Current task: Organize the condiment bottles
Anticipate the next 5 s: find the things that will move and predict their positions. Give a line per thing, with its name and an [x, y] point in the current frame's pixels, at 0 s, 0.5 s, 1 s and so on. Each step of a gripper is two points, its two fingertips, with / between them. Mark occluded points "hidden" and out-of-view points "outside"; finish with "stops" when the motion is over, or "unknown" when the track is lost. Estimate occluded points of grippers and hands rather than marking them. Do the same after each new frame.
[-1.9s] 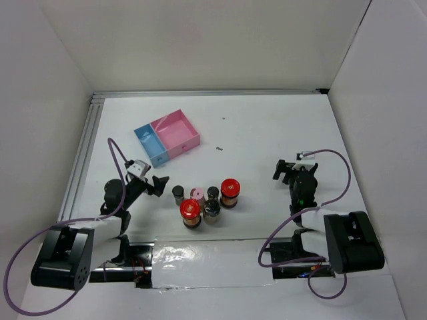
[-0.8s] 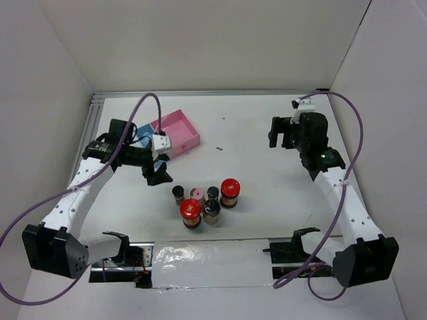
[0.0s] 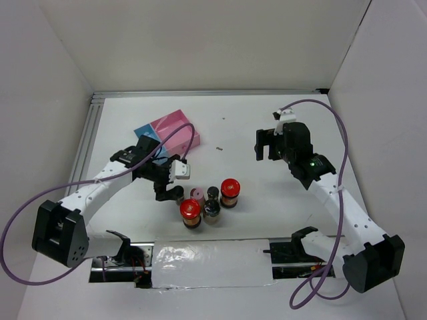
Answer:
small dark spice bottle with black cap: [179, 195] [179, 195] [179, 197] [179, 159] [175, 113] [176, 116] stops
robot's left gripper: [178, 177]/[177, 199] [181, 182]/[180, 197] [182, 189]/[180, 201] [180, 153]/[182, 165] [174, 99]/[181, 106] [173, 107]/[180, 113] [174, 110]/[182, 116] [172, 109]/[185, 118] [173, 95]/[186, 108] [183, 175]/[181, 199] [187, 199]/[184, 222]
robot's right gripper: [256, 147]/[279, 143] [260, 147]/[284, 144] [261, 148]/[285, 145] [255, 151]/[279, 147] [248, 149]/[270, 144] [242, 151]/[264, 145] [239, 151]/[261, 145] [236, 153]/[258, 146] [236, 153]/[258, 146] [240, 152]/[263, 146] [244, 165]/[267, 160]

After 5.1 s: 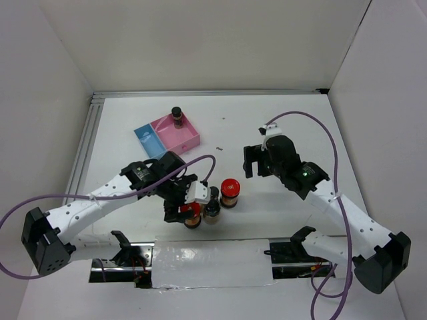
sauce jar with red lid: [191, 213] [191, 213] [191, 213] [191, 213] [179, 194] [162, 155] [145, 121] [144, 123] [144, 127] [145, 129] [145, 131]
robot's left gripper: [187, 198]/[185, 222] [191, 199]/[190, 223] [191, 199]/[192, 221] [189, 202]/[191, 221] [177, 191]/[181, 211] [146, 130]/[160, 143] [135, 112]/[150, 121] [133, 116]/[148, 123] [134, 118]/[149, 125] [137, 123]/[151, 129] [137, 123]/[152, 130]
robot's right gripper: [244, 166]/[267, 161] [244, 168]/[267, 163] [244, 168]/[267, 164] [243, 169]/[265, 165] [240, 170]/[263, 165] [233, 156]/[256, 151] [232, 156]/[255, 150] [234, 156]/[257, 150] [235, 155]/[258, 150] [234, 159]/[258, 155] [232, 163]/[256, 159]

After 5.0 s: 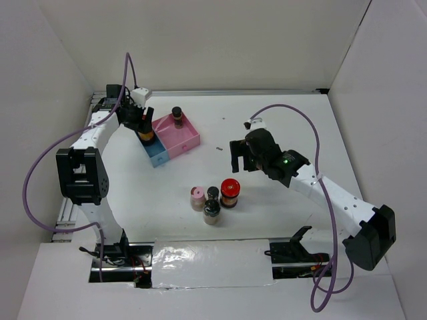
sauce jar with red lid: [230, 193] [230, 193] [230, 193] [230, 193] [231, 192] [231, 192] [228, 166] [194, 137] [159, 135] [152, 140] [153, 142]
robot's left gripper: [137, 123]/[152, 130] [135, 117]/[153, 124] [122, 90]/[143, 101] [120, 109]/[140, 119] [120, 112]/[141, 121] [120, 112]/[140, 121] [119, 112]/[140, 121] [106, 121]/[128, 123] [102, 128]/[125, 128] stops
robot's right gripper: [232, 163]/[256, 159] [229, 164]/[252, 159] [216, 187]/[240, 181] [220, 190]/[243, 184] [222, 186]/[240, 182] [221, 188]/[241, 184] [223, 178]/[241, 173] [186, 128]/[204, 120] [141, 139]/[157, 127] [140, 139]/[155, 128] [142, 141]/[157, 131]

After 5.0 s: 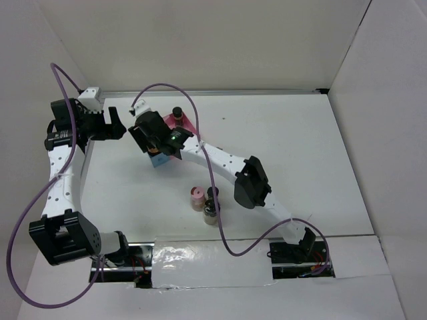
small spice bottle with black cap: [213, 196] [213, 196] [213, 196] [213, 196] [213, 196] [213, 196] [212, 193] [201, 157] [188, 125] [189, 130] [189, 131]
robot's right gripper: [142, 141]/[157, 131] [144, 146]/[159, 137] [140, 144]/[159, 131] [175, 129]/[189, 122] [205, 184]/[218, 178] [206, 193]/[221, 186] [208, 194]/[219, 189] [196, 151]/[207, 146] [184, 126]/[194, 121] [184, 133]/[193, 128] [181, 135]/[196, 127]

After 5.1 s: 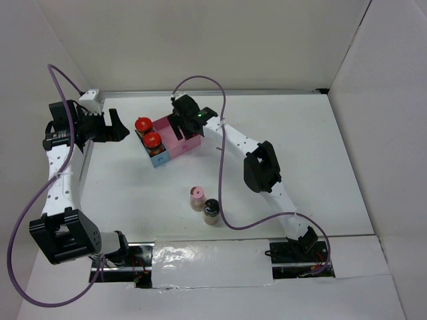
glass shaker with glossy black lid: [211, 212] [211, 212] [211, 212] [212, 212] [213, 210] [216, 205] [217, 151] [174, 121] [167, 124] [172, 132] [176, 135]
robot's right gripper: [181, 135]/[197, 127] [179, 131]/[199, 122] [199, 159]/[221, 147] [205, 210]/[218, 199] [209, 205]/[218, 198] [212, 200]/[218, 196] [218, 143]/[225, 140] [170, 111]/[176, 106] [164, 116]/[169, 111] [169, 128]/[174, 124] [171, 133]/[176, 129]

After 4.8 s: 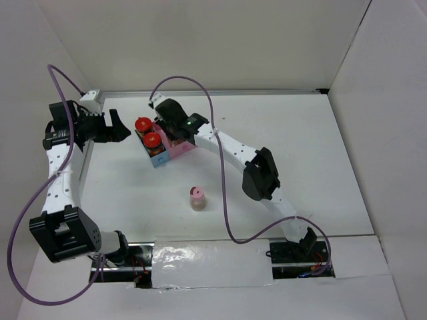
glass shaker with pink lid: [197, 199] [197, 199] [197, 199] [197, 199] [197, 199] [197, 199] [194, 181] [179, 114] [164, 100] [164, 109] [164, 116]
robot's left gripper: [110, 132]/[130, 132] [111, 132]/[130, 132] [111, 132]/[131, 132] [139, 119]/[153, 131] [200, 183]/[200, 205] [196, 189]/[198, 210] [197, 189]/[199, 202] [183, 112]/[192, 122] [156, 94]/[167, 101] [155, 99]/[165, 106] [158, 110]/[168, 117]
robot's right gripper: [171, 132]/[176, 128] [172, 132]/[177, 128] [169, 134]/[179, 126] [182, 121]/[200, 111] [255, 131]/[279, 130] [256, 143]/[281, 142] [256, 145]/[280, 144] [255, 145]/[279, 144] [250, 150]/[273, 147] [248, 152]/[271, 149] [247, 154]/[270, 151]

